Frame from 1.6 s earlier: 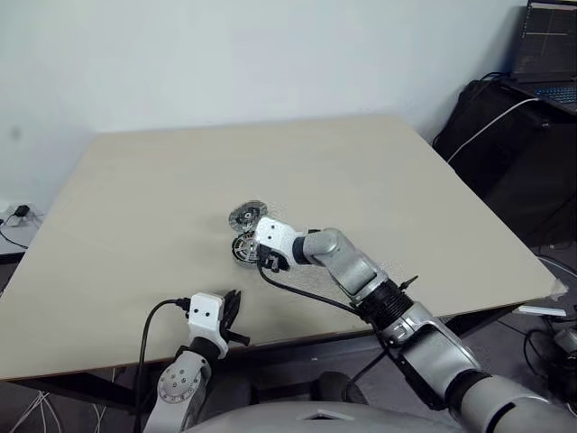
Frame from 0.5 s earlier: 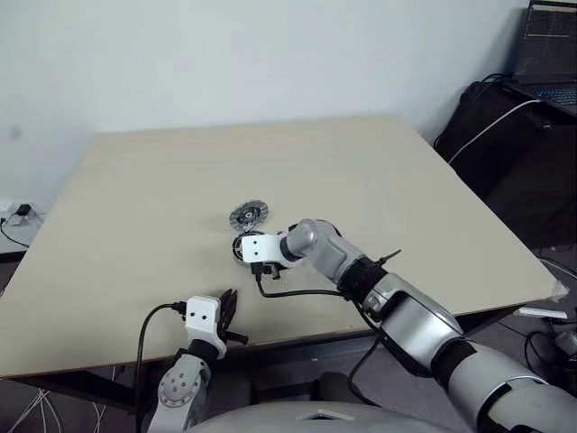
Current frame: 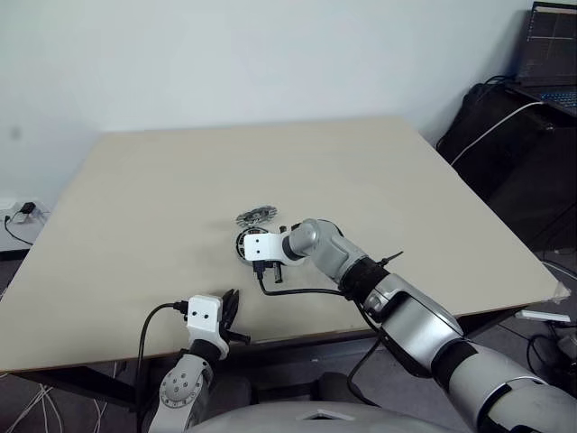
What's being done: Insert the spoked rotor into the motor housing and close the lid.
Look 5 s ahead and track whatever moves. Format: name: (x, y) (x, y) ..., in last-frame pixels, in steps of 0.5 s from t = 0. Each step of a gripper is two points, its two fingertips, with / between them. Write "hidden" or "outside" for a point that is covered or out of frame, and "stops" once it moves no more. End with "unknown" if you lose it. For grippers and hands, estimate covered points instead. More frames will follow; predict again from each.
gray motor housing: (254, 246) (274, 258) (293, 269) (291, 270) (293, 274) (296, 273) (299, 274) (301, 274) (300, 279) (299, 265) (290, 264)
round gray lid: (256, 216) (286, 230) (315, 243) (307, 245) (311, 244) (315, 248) (320, 249) (328, 254) (336, 264) (333, 255) (314, 253)
spoked rotor: (254, 244) (274, 255) (293, 266) (291, 266) (293, 271) (296, 271) (299, 271) (301, 271) (303, 275) (300, 262) (290, 262)
right gripper: (261, 253)/(262, 247) (273, 264)/(279, 254) (284, 274)/(295, 260) (264, 276)/(285, 250) (297, 280)/(303, 259) (304, 274)/(310, 266) (309, 276)/(314, 268) (312, 281)/(316, 271) (306, 290)/(311, 274) (292, 277)/(306, 259) (260, 287)/(281, 253)

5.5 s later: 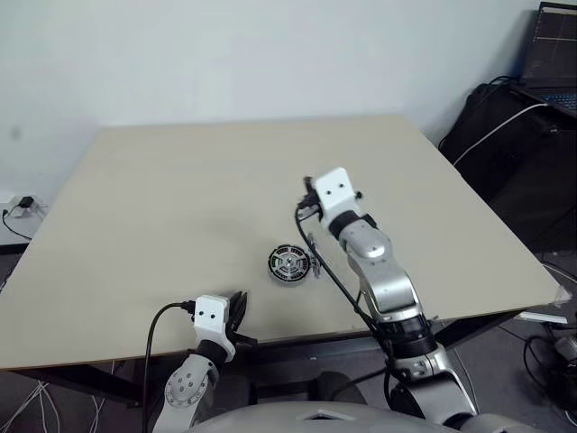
round gray lid: (314, 254) (311, 253) (301, 253) (287, 262) stops
left gripper: (242, 291)/(247, 292) (235, 280)/(241, 281) (233, 275)/(238, 277) (233, 280)/(238, 281) (231, 282)/(236, 284) (232, 282)/(237, 284) (232, 285)/(237, 287) stops
right gripper: (300, 210)/(311, 194) (326, 271)/(332, 266) (307, 257)/(310, 253) (283, 262)/(286, 259) (278, 263)/(289, 248) (277, 273)/(294, 247) (278, 272)/(294, 248) (277, 269)/(294, 248) stops

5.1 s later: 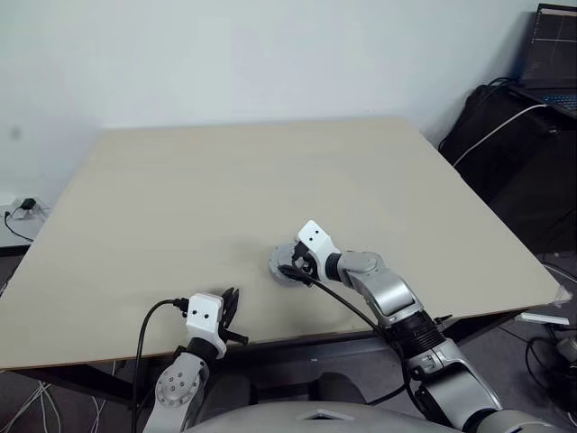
left gripper: (234, 288)/(239, 289) (235, 262)/(240, 264) (244, 237)/(247, 240) (274, 246)/(274, 249) (283, 252)/(283, 254) stops
right gripper: (278, 267)/(296, 246) (276, 267)/(294, 247) (275, 268)/(293, 247) (277, 269)/(295, 248) (276, 269)/(295, 248) (276, 270)/(296, 249) (288, 279)/(308, 258) (295, 278)/(312, 265) (295, 268)/(305, 269) (296, 258)/(301, 272) (295, 258)/(300, 271)

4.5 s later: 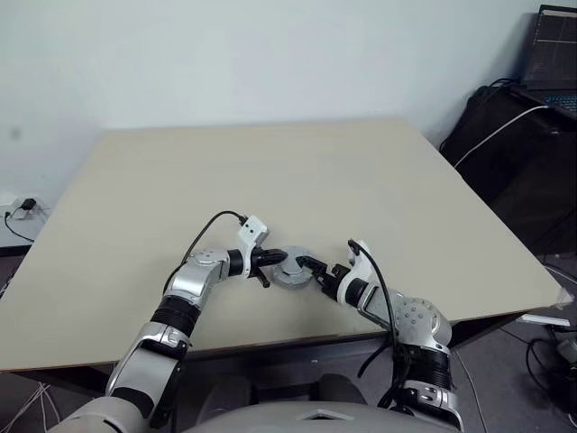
gray motor housing: (293, 269) (289, 268) (285, 267) (283, 268) (281, 268) (280, 265) (278, 256) (267, 246) (252, 255) (249, 261) (246, 266)
round gray lid: (293, 264) (289, 263) (285, 263) (283, 263) (281, 263) (280, 261) (278, 250) (266, 239) (252, 249) (248, 255) (245, 261)
left gripper: (288, 254)/(288, 257) (285, 252)/(285, 255) (283, 251)/(283, 253) (281, 250)/(281, 253) (275, 243)/(276, 246) (251, 227)/(253, 230) (236, 265)/(237, 270) (234, 266)/(236, 273) (233, 261)/(234, 274) (235, 261)/(236, 276) (237, 262)/(237, 278)
right gripper: (296, 258)/(301, 272) (295, 258)/(300, 271) (295, 258)/(299, 271) (294, 263)/(299, 274) (293, 266)/(298, 276) (292, 265)/(298, 275) (292, 256)/(296, 268) (283, 246)/(287, 259) (269, 254)/(273, 268) (266, 256)/(271, 270) (262, 259)/(269, 273)

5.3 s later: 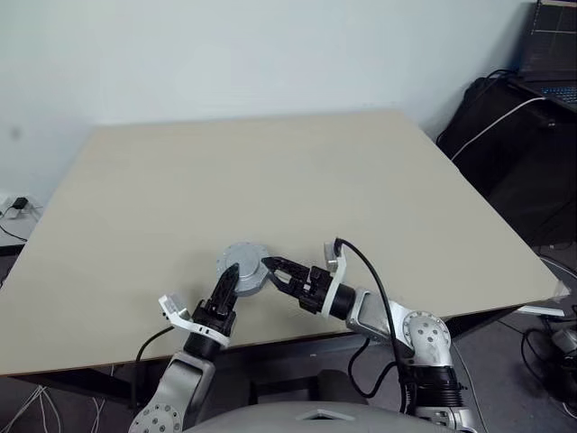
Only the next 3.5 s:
gray motor housing: (244, 270) (222, 251) (203, 227) (205, 215) (202, 221) (199, 229) stops
round gray lid: (243, 264) (221, 247) (203, 222) (205, 210) (202, 216) (199, 224) stops
left gripper: (238, 262)/(238, 280) (213, 243)/(215, 259) (196, 219)/(198, 234) (199, 205)/(199, 221) (199, 207)/(198, 225) (186, 234)/(194, 246) (157, 272)/(191, 269) (148, 285)/(193, 277)
right gripper: (261, 260)/(268, 274) (285, 270)/(307, 265) (283, 275)/(309, 257) (288, 272)/(316, 252) (289, 273)/(317, 254) (297, 272)/(328, 256) (319, 262)/(355, 254) (327, 259)/(363, 253)

